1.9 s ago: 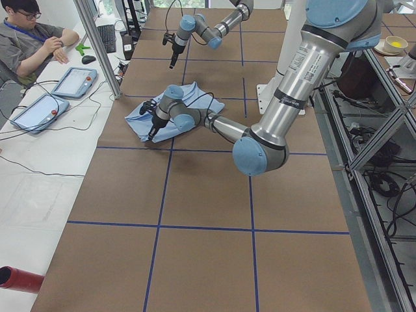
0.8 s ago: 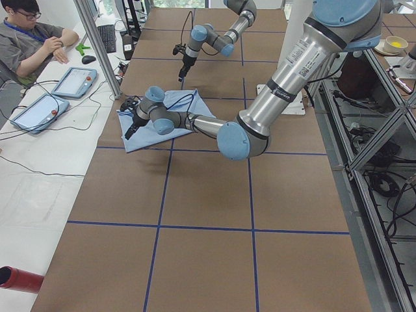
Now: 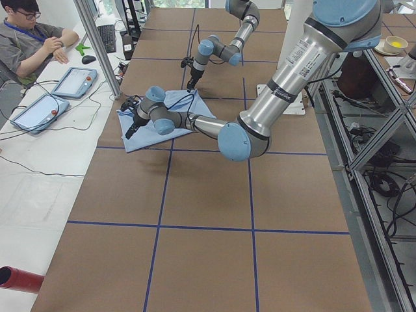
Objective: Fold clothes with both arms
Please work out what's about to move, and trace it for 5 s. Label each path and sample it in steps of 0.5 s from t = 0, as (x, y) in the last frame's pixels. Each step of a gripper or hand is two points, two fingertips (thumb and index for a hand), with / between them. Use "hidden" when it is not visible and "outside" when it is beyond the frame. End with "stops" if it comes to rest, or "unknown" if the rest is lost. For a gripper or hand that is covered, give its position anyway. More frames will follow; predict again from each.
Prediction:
light blue shirt: (162, 120) (163, 119) (163, 119) (185, 104) (194, 98) (197, 97) stops
hand on the left: (60, 41)/(63, 44) (60, 41)/(63, 44) (60, 41)/(63, 44) (60, 41)/(63, 44) (57, 41)/(60, 44) (54, 41)/(56, 45) stops
robot's left gripper: (128, 138)/(137, 128) (128, 139)/(138, 129) (128, 139)/(138, 129) (128, 138)/(138, 128) (128, 137)/(138, 127) (129, 134)/(138, 124) (135, 133)/(144, 122) (136, 133)/(145, 122) (136, 133)/(145, 122) stops
robot's right gripper: (189, 93)/(192, 89) (190, 93)/(192, 91) (192, 91)/(192, 91) (210, 79)/(210, 79) (229, 74)/(229, 74) (227, 78)/(228, 74) (211, 85)/(212, 75) (206, 89)/(206, 84) (205, 91)/(205, 87) (204, 88)/(204, 88) (201, 78)/(201, 78)

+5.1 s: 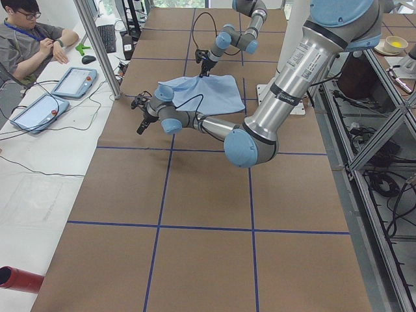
robot's left gripper: (140, 133)/(148, 122) (141, 134)/(149, 123) (141, 134)/(149, 123) (141, 134)/(149, 123) (141, 135)/(150, 124) (142, 135)/(150, 124) (142, 135)/(150, 124) (141, 135)/(150, 124) (141, 135)/(150, 124) (143, 132)/(151, 120) (174, 117)/(178, 103)
robot's right gripper: (201, 77)/(201, 77) (202, 78)/(202, 76) (191, 78)/(191, 70) (173, 82)/(174, 75) (172, 84)/(173, 79) (173, 86)/(174, 81) (174, 84)/(174, 84) (174, 83)/(174, 83) (177, 80)/(177, 80) (175, 78)/(175, 75) (180, 69)/(181, 63)

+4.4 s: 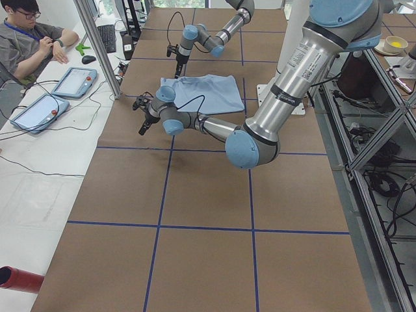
robot's left gripper: (142, 134)/(150, 123) (163, 120)/(169, 107) (205, 112)/(207, 97) (234, 116)/(232, 101) (245, 113)/(242, 104) (246, 109)/(243, 101) (244, 109)/(241, 101) (243, 110)/(240, 101) (243, 111)/(240, 102) (243, 110)/(241, 105) (242, 107)/(241, 105)
robot's right gripper: (176, 79)/(177, 77) (177, 72)/(178, 66) (193, 63)/(196, 59) (206, 61)/(210, 58) (207, 62)/(211, 59) (207, 62)/(211, 59) (207, 62)/(212, 59) (208, 63)/(212, 60) stops

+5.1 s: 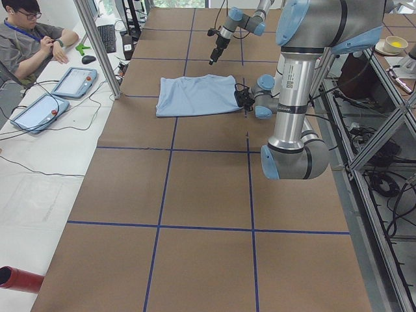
light blue shirt: (199, 96) (199, 96) (199, 96) (199, 96) (199, 96) (199, 96) (199, 96) (199, 96) (199, 96) (202, 94) (207, 90)
robot's left gripper: (242, 106)/(241, 106) (241, 105)/(240, 105) (241, 105)/(241, 104) (241, 105)/(241, 104) (241, 105)/(241, 105) (241, 105)/(241, 104) (241, 105)/(241, 104) (241, 105)/(241, 104) (241, 104)/(241, 104) (241, 102)/(241, 101) (246, 81)/(246, 81)
robot's right gripper: (210, 65)/(215, 63) (217, 71)/(221, 69) (225, 76)/(230, 73) (226, 81)/(230, 78) (226, 81)/(229, 77) (226, 81)/(230, 77) (226, 81)/(230, 78) (226, 81)/(229, 78) (227, 80)/(227, 80) (227, 78)/(227, 78) (232, 60)/(232, 60)

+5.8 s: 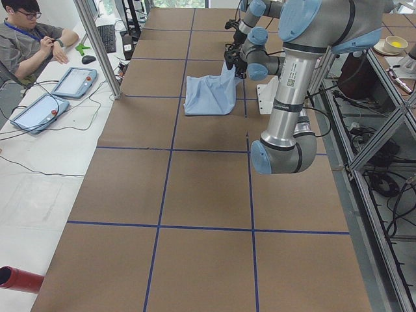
light blue shirt: (212, 92) (209, 94) (206, 96) (203, 95) stops
hand on the left: (51, 40)/(53, 43) (51, 40)/(53, 43) (51, 40)/(53, 43) (51, 40)/(53, 43) (51, 40)/(53, 43) (52, 40)/(54, 43) (52, 40)/(54, 42) (52, 40)/(54, 42) (52, 40)/(54, 42) (46, 35)/(49, 36) (36, 27)/(38, 23)
robot's left gripper: (235, 76)/(235, 76) (209, 85)/(209, 85) (193, 101)/(193, 100) (187, 108)/(187, 107) (186, 108)/(186, 106) (184, 110)/(185, 97) (184, 110)/(185, 97) (183, 109)/(185, 96) (183, 108)/(185, 95) (183, 108)/(185, 95) (185, 112)/(186, 100)
robot's right gripper: (227, 60)/(228, 60) (207, 66)/(207, 66) (191, 77)/(191, 77) (188, 79)/(188, 79) (185, 79)/(188, 77) (188, 80)/(192, 73) (197, 87)/(198, 78) (194, 89)/(194, 79) (183, 86)/(184, 75) (169, 77)/(171, 66) (165, 72)/(167, 64)

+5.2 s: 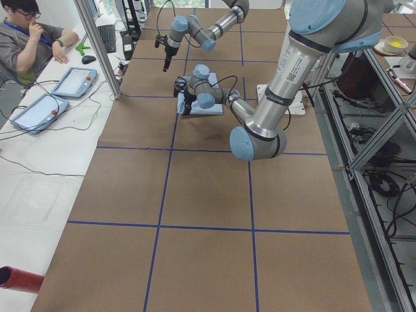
hand on the left: (31, 23)/(34, 18) (30, 25)/(34, 23) (28, 26)/(33, 29) (24, 27)/(33, 31) (19, 27)/(33, 31) stops
robot's left gripper: (185, 115)/(186, 102) (186, 114)/(187, 102) (188, 115)/(190, 103) (180, 119)/(181, 108) (169, 119)/(171, 108) (168, 114)/(171, 101) (169, 113)/(171, 101) (169, 113)/(171, 101) (169, 113)/(172, 101) (169, 113)/(172, 101) (172, 112)/(177, 100)
robot's right gripper: (165, 72)/(167, 64) (165, 72)/(167, 63) (165, 72)/(167, 64) (165, 72)/(167, 64) (169, 76)/(172, 68) (178, 85)/(181, 78) (182, 86)/(183, 82) (180, 82)/(180, 82) (176, 77)/(176, 77) (173, 76)/(174, 70) (172, 59)/(172, 51)

